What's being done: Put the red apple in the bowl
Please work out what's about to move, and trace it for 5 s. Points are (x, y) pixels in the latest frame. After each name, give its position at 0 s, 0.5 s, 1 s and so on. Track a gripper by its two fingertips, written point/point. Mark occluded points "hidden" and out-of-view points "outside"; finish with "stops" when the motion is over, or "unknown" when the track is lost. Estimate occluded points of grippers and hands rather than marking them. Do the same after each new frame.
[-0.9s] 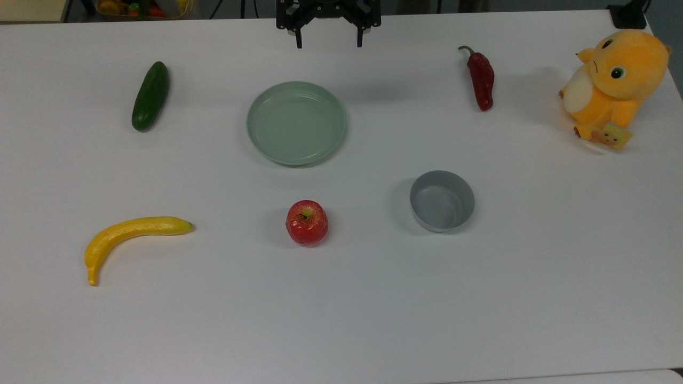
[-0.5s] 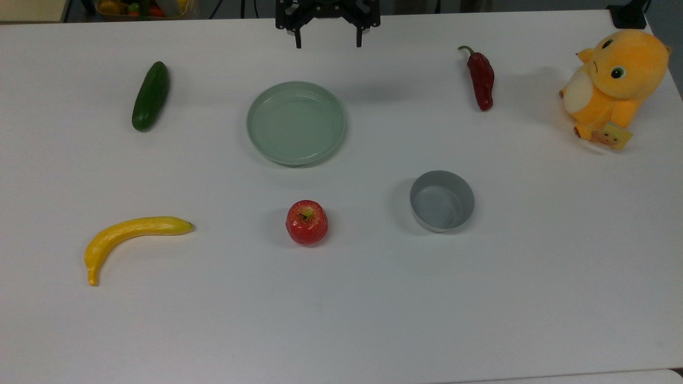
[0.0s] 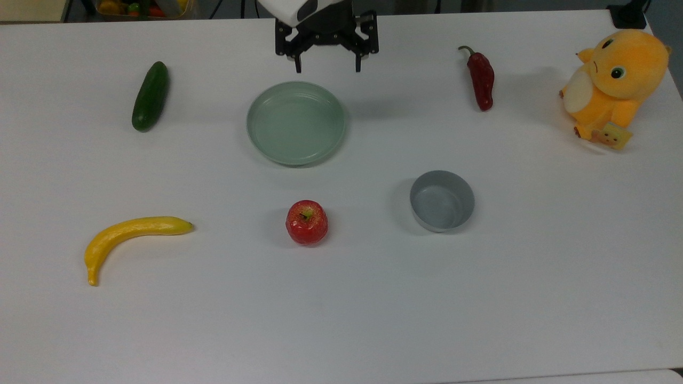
red apple: (306, 222) (306, 222) (306, 222) (306, 222) (305, 222) (300, 224) (326, 221) (378, 212) (427, 200) (447, 203) (449, 198)
gripper: (302, 68)/(356, 67) (273, 126)/(326, 132) (269, 183)/(318, 195) (275, 203)/(322, 218) (277, 204)/(324, 219) (284, 215)/(317, 225) (288, 214)/(323, 224) (363, 206)/(400, 212) (414, 193)/(451, 197) (428, 188)/(470, 190) (424, 186)/(474, 189)

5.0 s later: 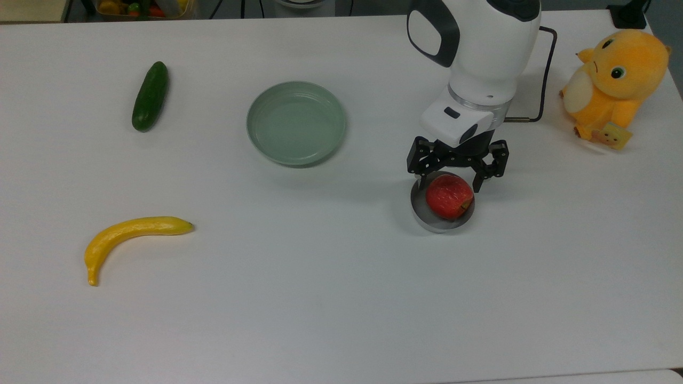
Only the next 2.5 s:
gripper: (424, 186)/(474, 189) (387, 158)/(437, 165) (330, 98)/(381, 103) (289, 73)/(343, 77) stops

